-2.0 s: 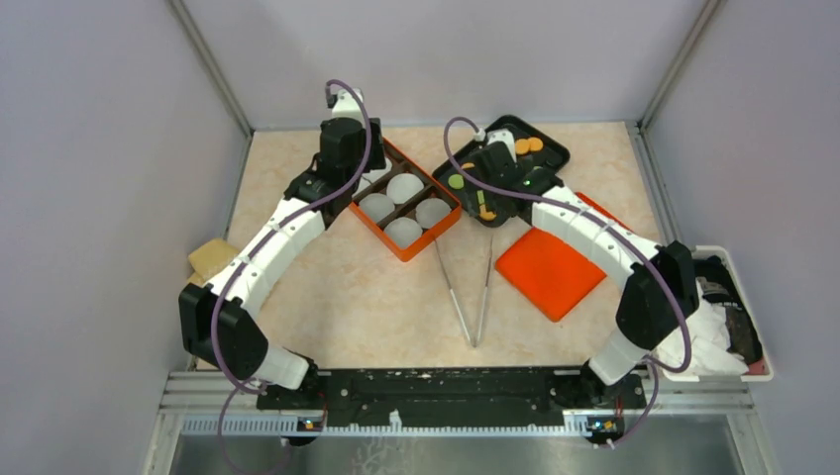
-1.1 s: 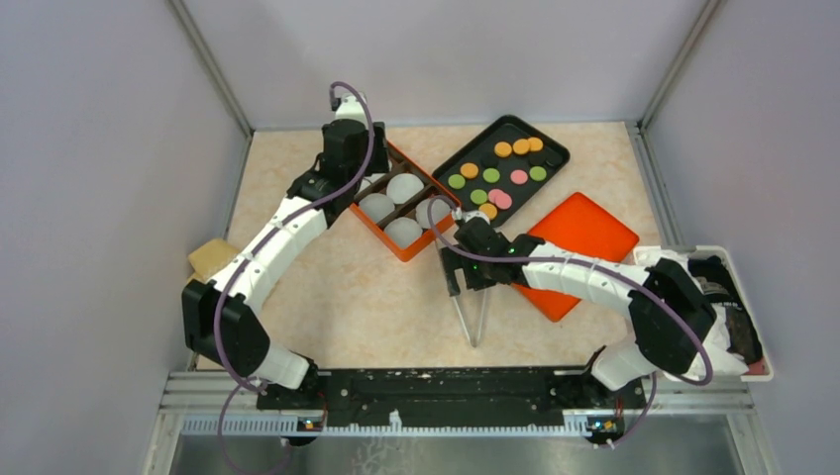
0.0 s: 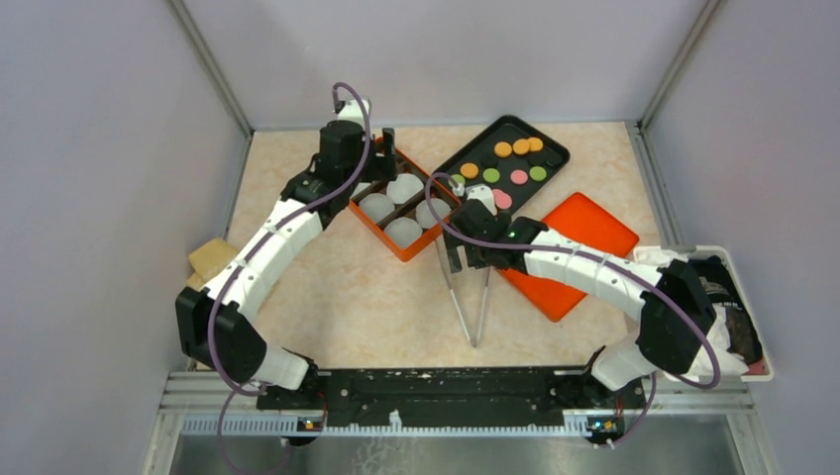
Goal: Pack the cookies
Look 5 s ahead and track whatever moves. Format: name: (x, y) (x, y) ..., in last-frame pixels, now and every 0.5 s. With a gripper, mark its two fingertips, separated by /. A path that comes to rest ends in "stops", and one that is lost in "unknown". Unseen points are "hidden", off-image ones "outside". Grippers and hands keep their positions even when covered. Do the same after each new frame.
metal tongs: (467, 287) (467, 287) (467, 287) (467, 287) (467, 287) (463, 287) (466, 287) (474, 265) (475, 204) (477, 165) (473, 167)
robot's left gripper: (353, 158)/(392, 159) (351, 160)/(390, 160) (348, 161)/(387, 161) (351, 168)/(390, 168) (353, 173)/(391, 174) (353, 176)/(391, 177) (357, 182)/(394, 182) stops
robot's right gripper: (457, 259)/(495, 250) (456, 263)/(494, 255) (458, 277)/(495, 269) (452, 295)/(489, 286) (451, 308)/(487, 299) (446, 301)/(481, 293) (464, 296)/(467, 296) (465, 259)/(471, 258) (483, 209)/(496, 207) (479, 181)/(495, 178) (468, 184)/(483, 181)

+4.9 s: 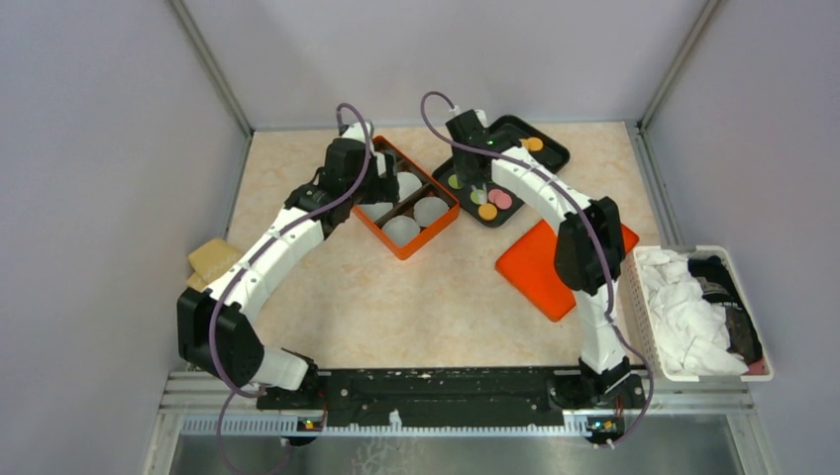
orange box with white paper cups: (392, 197) (392, 197) (392, 197) (394, 214) (392, 229) stops
metal tongs: (472, 165) (475, 176) (474, 180) (477, 183) (478, 184) (479, 192) (481, 196) (482, 196) (482, 194) (481, 184) (456, 175)
robot's left gripper: (360, 186)/(397, 185) (361, 188)/(397, 187) (386, 211)/(417, 210) (393, 246)/(419, 246) (378, 273)/(407, 273) (386, 233)/(419, 233) (385, 227)/(418, 228) (384, 231)/(417, 232) (384, 233)/(417, 233) (385, 233)/(418, 234) (361, 212)/(396, 204)
robot's right gripper: (469, 181)/(484, 178) (472, 193)/(488, 190) (471, 194)/(487, 192) (476, 196)/(491, 194) (475, 196)/(491, 194) (472, 197)/(490, 196) (475, 201)/(495, 199) (480, 210)/(498, 208) (486, 213)/(494, 212) (485, 211)/(495, 209) (463, 187)/(474, 185)

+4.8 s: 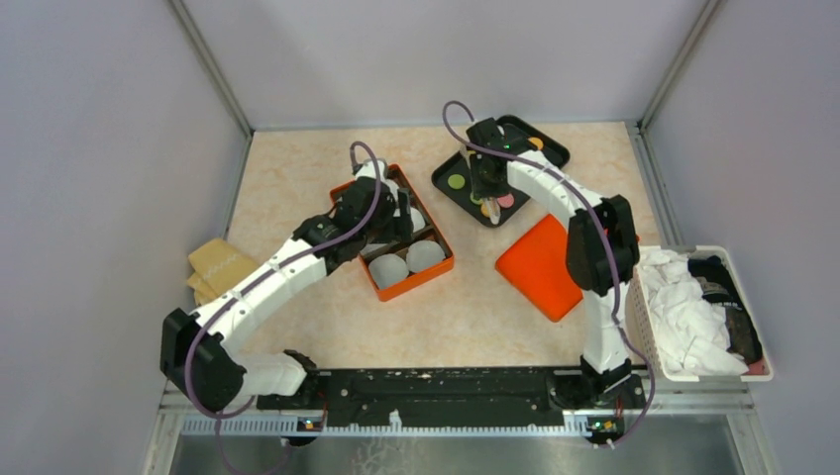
metal tongs: (480, 178) (419, 169) (404, 187) (404, 202) (401, 204) (398, 202) (398, 200) (398, 197) (400, 211) (402, 223) (407, 225)
orange cookie: hidden (382, 140) (386, 164) (385, 181) (383, 184) (382, 185) (382, 188) (381, 192) stops
robot's left gripper: (375, 226)/(410, 224) (332, 206)/(362, 189) (338, 210)/(367, 194) (338, 211)/(368, 195) (336, 212)/(367, 196) (339, 213)/(369, 197) (342, 214)/(372, 199) (345, 214)/(375, 200) stops
robot's right gripper: (479, 198)/(490, 197) (420, 182)/(431, 179) (412, 213)/(422, 209) (409, 218)/(419, 214) (406, 220)/(415, 216) (404, 217)/(413, 213) (403, 217)/(413, 213) (401, 215)/(412, 210) (395, 210)/(410, 204) (400, 229)/(416, 223) (404, 237)/(423, 229)

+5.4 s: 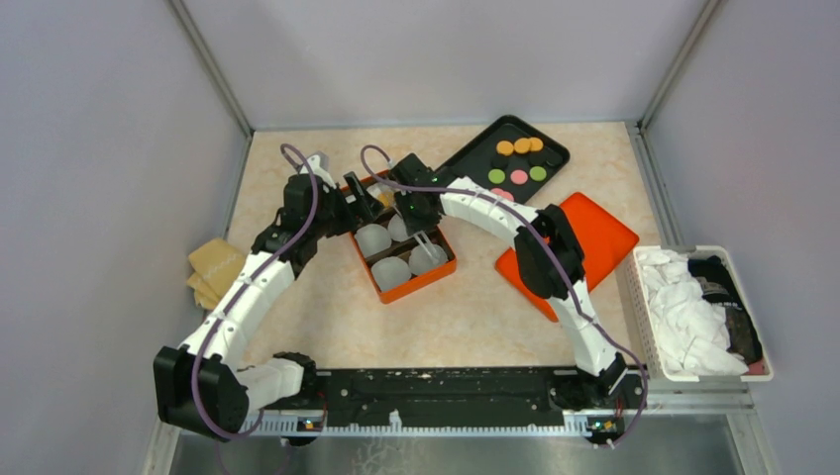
metal tongs: (411, 227) (417, 186) (445, 175) (462, 181) (466, 183) (464, 186) (463, 190) (437, 191) (395, 193) (379, 219) (380, 218)
green cookie: hidden hidden hidden (453, 181) (452, 182) (452, 183) (454, 183) (422, 175) (370, 170) (359, 206) (359, 212)
robot's left gripper: (352, 217)/(381, 205) (348, 215)/(377, 203) (348, 215)/(377, 203) (351, 214)/(380, 202) (353, 213)/(382, 202) (354, 213)/(383, 202) (354, 213)/(383, 202) (347, 211)/(376, 198) (302, 202)/(323, 177) (302, 207)/(322, 183) (304, 208)/(324, 184)
robot's right gripper: (410, 234)/(418, 230) (412, 206)/(420, 203) (441, 187)/(453, 183) (475, 206)/(487, 203) (469, 199)/(481, 197) (462, 206)/(478, 203) (462, 211)/(474, 210) (455, 204)/(463, 202) (393, 203)/(402, 199) (383, 231)/(391, 226) (380, 231)/(391, 225)

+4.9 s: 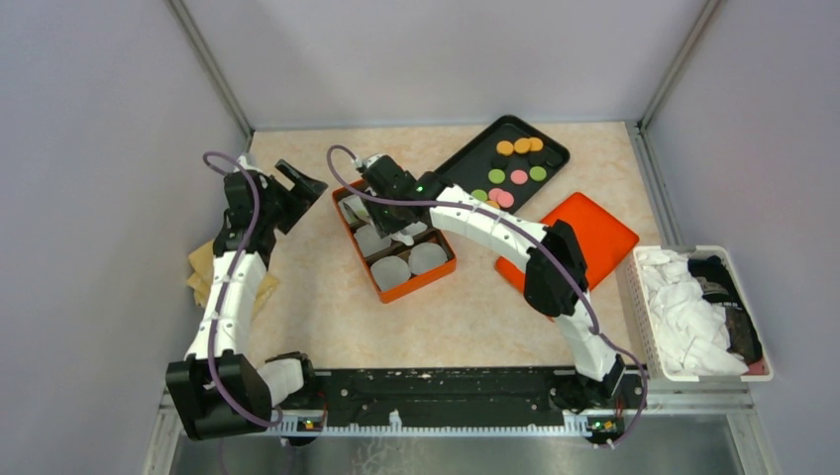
metal tongs: (378, 219) (390, 207) (475, 184) (497, 187) (500, 193) (497, 195) (482, 195) (462, 195) (411, 202) (392, 245) (393, 252)
green cookie: (496, 176) (496, 176) hidden hidden hidden hidden hidden (448, 181) (389, 180) (372, 229) (373, 235)
robot's left gripper: (303, 209)/(324, 185) (306, 204)/(326, 181) (323, 203)/(342, 183) (328, 205)/(347, 186) (328, 206)/(347, 186) (329, 206)/(348, 187) (323, 198)/(343, 179) (323, 191)/(344, 172) stops
robot's right gripper: (380, 231)/(391, 225) (388, 217)/(400, 210) (472, 201)/(486, 197) (496, 205)/(510, 203) (499, 211)/(512, 210) (494, 209)/(506, 208) (481, 206)/(492, 205) (463, 206)/(474, 204) (411, 210)/(422, 206) (395, 257)/(405, 250) (398, 258)/(409, 252)

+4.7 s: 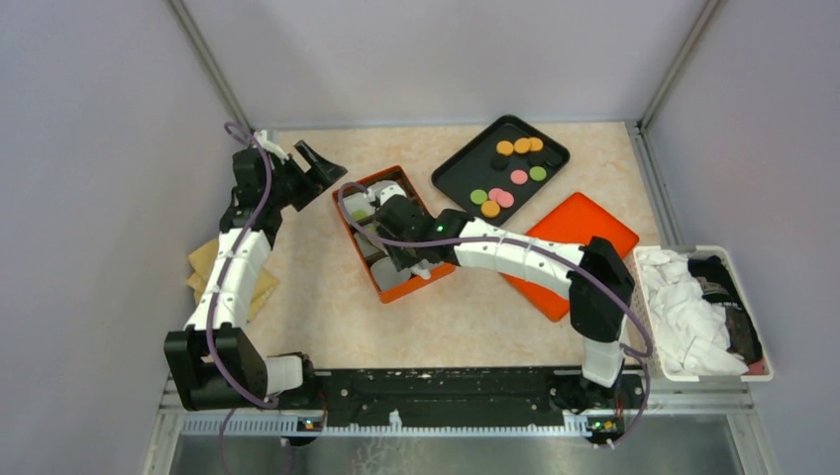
metal tongs: (391, 248) (394, 255) (398, 261) (399, 265) (397, 267) (401, 255) (444, 226) (482, 208) (493, 195) stops
robot's right gripper: (396, 259)/(406, 252) (396, 259)/(411, 250) (397, 248)/(413, 238) (395, 268)/(411, 256) (399, 277)/(415, 266) (408, 268)/(417, 261) (424, 230)/(436, 225) (482, 218)/(496, 215) (493, 208)/(509, 207) (495, 200)/(513, 199) (485, 200)/(507, 200)

